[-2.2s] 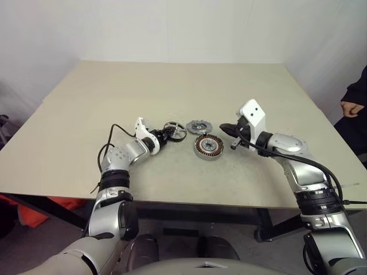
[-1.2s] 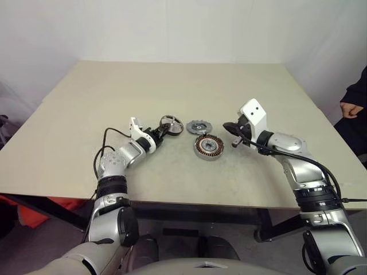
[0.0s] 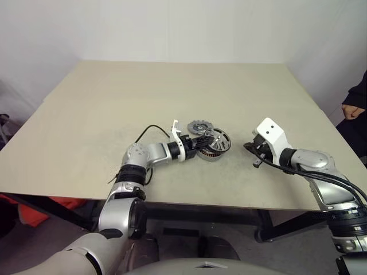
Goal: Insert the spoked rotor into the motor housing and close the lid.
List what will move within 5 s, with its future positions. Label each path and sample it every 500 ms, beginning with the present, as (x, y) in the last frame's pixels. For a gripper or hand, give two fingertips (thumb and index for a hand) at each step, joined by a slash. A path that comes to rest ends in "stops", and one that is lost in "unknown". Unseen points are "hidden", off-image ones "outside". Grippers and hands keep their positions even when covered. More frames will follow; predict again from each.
spoked metal rotor: (217, 141) (215, 142) (215, 144) (216, 144) (216, 144) (213, 143) (209, 145) (209, 146) stops
left gripper: (214, 137)/(212, 141) (211, 137)/(209, 141) (209, 136)/(207, 139) (198, 125)/(196, 129) (182, 132)/(180, 135) (174, 132)/(172, 135) (177, 141)/(173, 142) (177, 139)/(171, 134) (181, 140)/(174, 135) (185, 137)/(179, 131) (186, 137)/(179, 130)
right gripper: (243, 146)/(245, 144) (243, 145)/(245, 143) (242, 143)/(244, 142) (239, 139)/(241, 137) (225, 143)/(227, 141) (218, 146)/(220, 144) (213, 144)/(215, 142) (208, 142)/(210, 139) (205, 137)/(208, 135) (220, 138)/(219, 129) (221, 140)/(217, 130)
human hand: (354, 116)/(349, 119) (353, 116)/(349, 119) (353, 116)/(348, 119) (354, 117)/(350, 120) (353, 117)/(348, 120) (351, 116)/(346, 119) (351, 116)/(346, 119) (352, 116)/(347, 119) (350, 115)/(346, 118) (350, 115)/(345, 118) (347, 113)/(342, 116)

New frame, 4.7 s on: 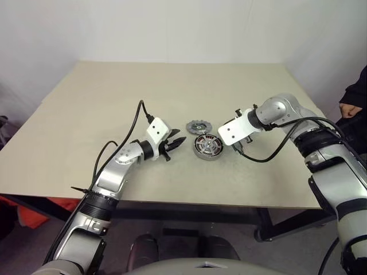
spoked metal rotor: (208, 146) (205, 145) (202, 144) (201, 139) (201, 134) (199, 134) (194, 136) (184, 136) (180, 138) stops
round motor housing: (208, 147) (205, 146) (202, 146) (201, 141) (200, 136) (198, 135) (193, 137) (183, 138) stops
gray motor lid: (199, 127) (196, 127) (193, 127) (201, 124) (216, 128) (225, 141) (222, 141) (211, 140) (208, 140) stops
left gripper: (186, 137)/(180, 130) (185, 137)/(179, 130) (184, 137)/(178, 131) (183, 136)/(177, 130) (179, 137)/(173, 130) (170, 137)/(163, 131) (165, 138)/(158, 132) (160, 139)/(154, 133) (160, 139)/(154, 133) (163, 137)/(156, 131) (167, 136)/(160, 130)
right gripper: (224, 137)/(221, 127) (219, 142)/(215, 132) (214, 147)/(210, 137) (211, 147)/(207, 137) (208, 145)/(204, 136) (204, 144)/(201, 133) (198, 144)/(197, 133) (185, 145)/(185, 132) (180, 141)/(185, 128) (178, 125)/(188, 120) (192, 138)/(200, 147)
human hand: (350, 115)/(346, 117) (344, 112)/(340, 115) (338, 109)/(334, 113) (335, 108)/(331, 112) (337, 109)/(333, 112) (343, 110)/(339, 114) (345, 112)/(340, 115) (346, 113)/(342, 116) (345, 114)/(340, 117) (346, 114)/(341, 117) (361, 127)/(358, 130)

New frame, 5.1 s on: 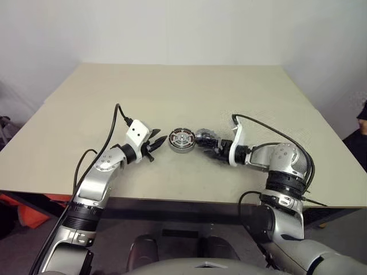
spoked metal rotor: (182, 139) (182, 139) (179, 137) (176, 135) (174, 133) hidden hidden hidden hidden hidden hidden
gray motor lid: (207, 138) (208, 139) (204, 134) (199, 123) (189, 120) (180, 133) stops
left gripper: (167, 136)/(161, 129) (167, 136)/(161, 130) (166, 138)/(159, 131) (165, 139)/(158, 133) (163, 139)/(157, 133) (161, 137)/(154, 131) (155, 135)/(148, 130) (150, 136)/(143, 131) (149, 137)/(142, 132) stops
right gripper: (194, 141)/(203, 152) (199, 135)/(210, 149) (196, 126)/(206, 142) (188, 113)/(197, 129) (171, 105)/(181, 117) (161, 117)/(173, 116) (161, 129)/(176, 116) (162, 130)/(177, 118) (166, 132)/(180, 121) (168, 133)/(181, 122) (170, 135)/(182, 123)

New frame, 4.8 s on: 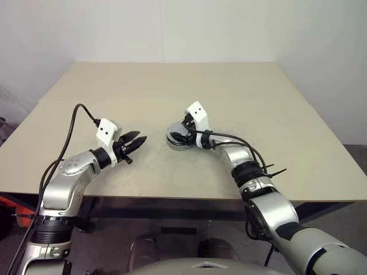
left gripper: (147, 136)/(140, 132) (147, 136)/(140, 132) (146, 137)/(140, 132) (146, 137)/(139, 132) (151, 135)/(145, 131) (164, 130)/(160, 129) (175, 129)/(171, 128) (175, 132)/(171, 131) stops
right gripper: (170, 133)/(182, 122) (170, 137)/(182, 125) (171, 136)/(182, 124) (171, 135)/(182, 124) (171, 136)/(182, 125) (171, 136)/(182, 125) (171, 136)/(182, 125) (171, 132)/(183, 120) (183, 128)/(195, 121) (198, 128)/(207, 134) (189, 128)/(200, 139)

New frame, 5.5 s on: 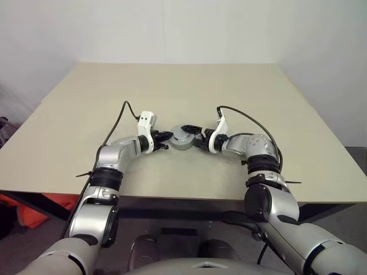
round motor housing: (182, 139) (180, 137) (179, 135) (172, 117) (165, 106) (161, 108) (161, 112) (153, 116) (108, 126) (101, 134) (99, 135)
gray motor lid: (182, 134) (181, 132) (180, 131) (172, 112) (165, 102) (161, 103) (161, 107) (153, 112) (108, 122) (101, 130) (98, 131)
left gripper: (173, 133)/(170, 132) (171, 132)/(167, 131) (168, 127)/(165, 127) (145, 116)/(143, 120) (142, 104)/(144, 114) (146, 99)/(149, 115) (153, 101)/(154, 115) (150, 105)/(149, 117) (104, 116)/(107, 127) (90, 123)/(93, 134) (69, 115)/(75, 127)
right gripper: (181, 127)/(192, 143) (178, 131)/(189, 143) (178, 127)/(189, 140) (174, 108)/(181, 124) (167, 97)/(175, 115) (163, 98)/(171, 116) (162, 100)/(171, 118) (164, 100)/(173, 119) (174, 97)/(182, 112) (173, 100)/(181, 115) (175, 103)/(184, 115)

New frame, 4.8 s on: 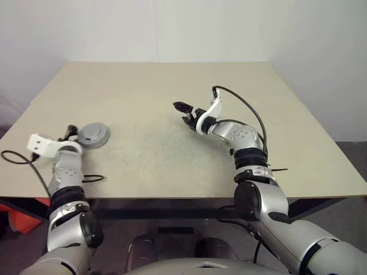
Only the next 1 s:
round motor housing: (94, 137) (106, 132) (99, 134)
gray motor lid: (93, 133) (106, 128) (99, 130)
left gripper: (71, 125)/(76, 135) (65, 100)/(73, 115) (174, 129)/(157, 119)
right gripper: (173, 104)/(182, 117) (177, 103)/(188, 112) (201, 116)/(217, 108)

